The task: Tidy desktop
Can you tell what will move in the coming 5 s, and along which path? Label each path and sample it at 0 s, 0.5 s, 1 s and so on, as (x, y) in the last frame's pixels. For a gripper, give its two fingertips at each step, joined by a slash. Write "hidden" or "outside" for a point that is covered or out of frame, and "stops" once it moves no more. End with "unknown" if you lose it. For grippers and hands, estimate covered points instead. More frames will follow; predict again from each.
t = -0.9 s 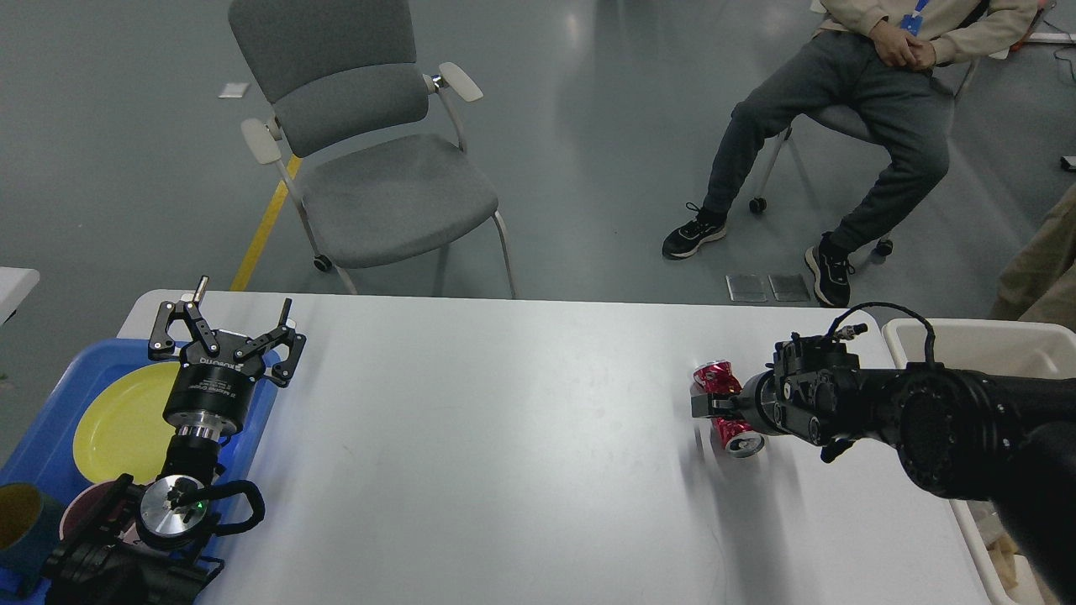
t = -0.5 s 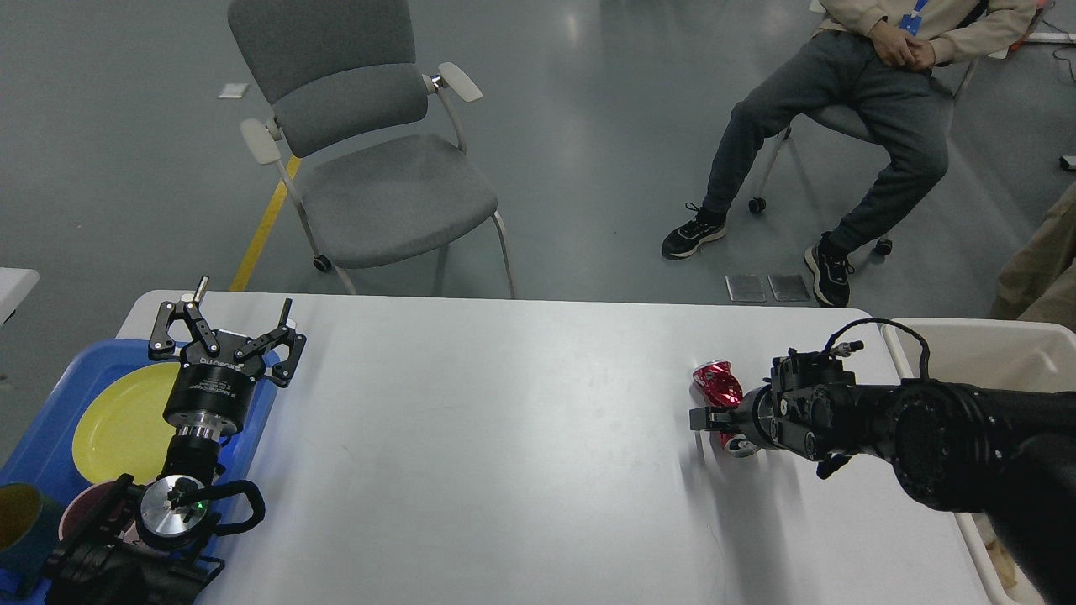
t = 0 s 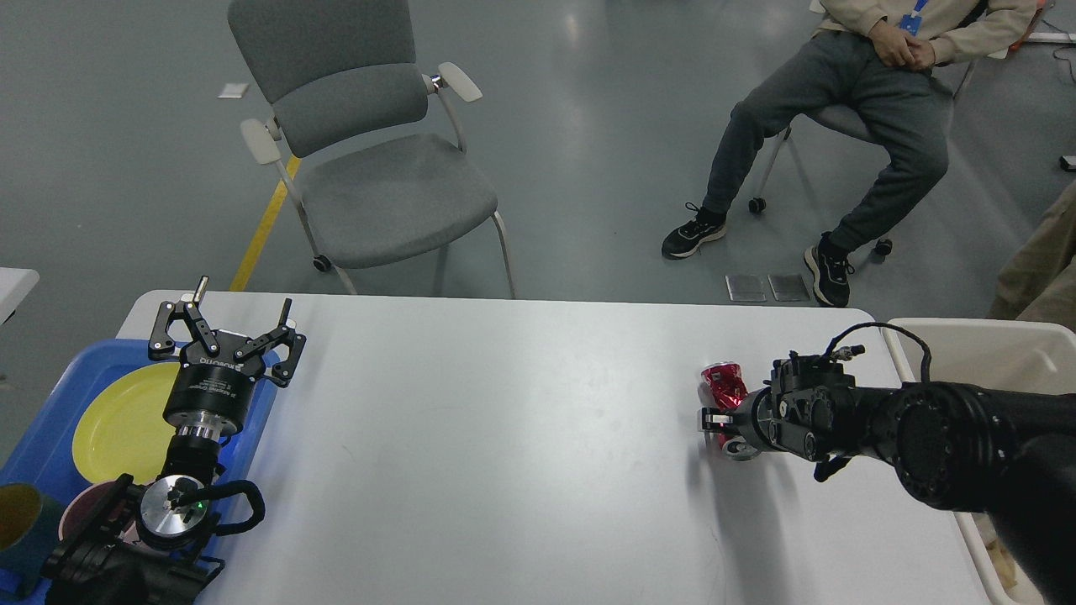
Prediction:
crushed red soda can: (731, 412) (762, 391) (797, 375) (857, 385) (911, 377) (975, 422) (1042, 481) (1062, 503) (1060, 499) hidden hidden
robot's right gripper: (718, 423)/(737, 424) (737, 408)/(737, 408) (773, 405)/(773, 405) (833, 424)/(833, 424) (885, 408)/(885, 408) outside (1065, 498)/(1065, 498) (1065, 509)/(1065, 509) (1046, 474)/outside (1038, 474)/outside (1041, 372)/(1043, 436)

